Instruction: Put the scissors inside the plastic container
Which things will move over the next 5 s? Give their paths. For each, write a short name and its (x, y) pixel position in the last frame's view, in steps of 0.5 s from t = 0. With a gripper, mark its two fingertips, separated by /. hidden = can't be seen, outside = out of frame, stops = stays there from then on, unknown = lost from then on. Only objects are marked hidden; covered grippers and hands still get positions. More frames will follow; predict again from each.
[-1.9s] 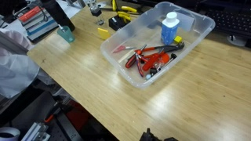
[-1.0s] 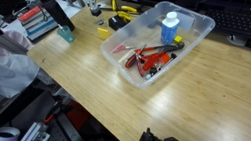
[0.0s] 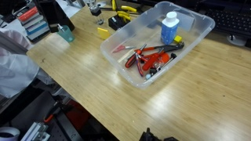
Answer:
gripper: (54, 30)/(43, 13) (84, 39)/(77, 24) (95, 39)/(90, 26) (95, 40)/(91, 26) (100, 45)/(102, 33) (101, 44)/(104, 31) (104, 48)/(109, 36) (103, 51)/(110, 40) (103, 55)/(112, 45) (106, 55)/(114, 45) (107, 54)/(114, 43)

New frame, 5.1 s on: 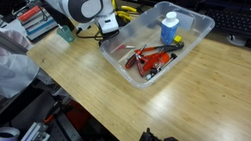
red-handled scissors: (123, 48) (123, 47) (123, 47) (123, 47) (123, 47) (123, 47) (123, 47) (118, 42) (112, 31) (104, 14) (108, 17)
gripper: (107, 54)/(115, 43) (108, 54)/(114, 43) (109, 52)/(115, 42) (109, 51)/(115, 41) (111, 54)/(116, 43) (111, 53)/(116, 43) (113, 49)/(116, 43) (110, 46)/(113, 40) (104, 36)/(106, 29) (96, 20)/(97, 11) (101, 25)/(102, 15)

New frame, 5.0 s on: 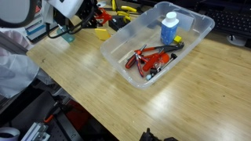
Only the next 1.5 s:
red-handled scissors: (108, 17) (127, 34) (129, 41) (134, 56)
gripper: (101, 25)/(102, 15) (120, 44)/(123, 33) (117, 42)/(120, 30) (116, 43)/(120, 27)

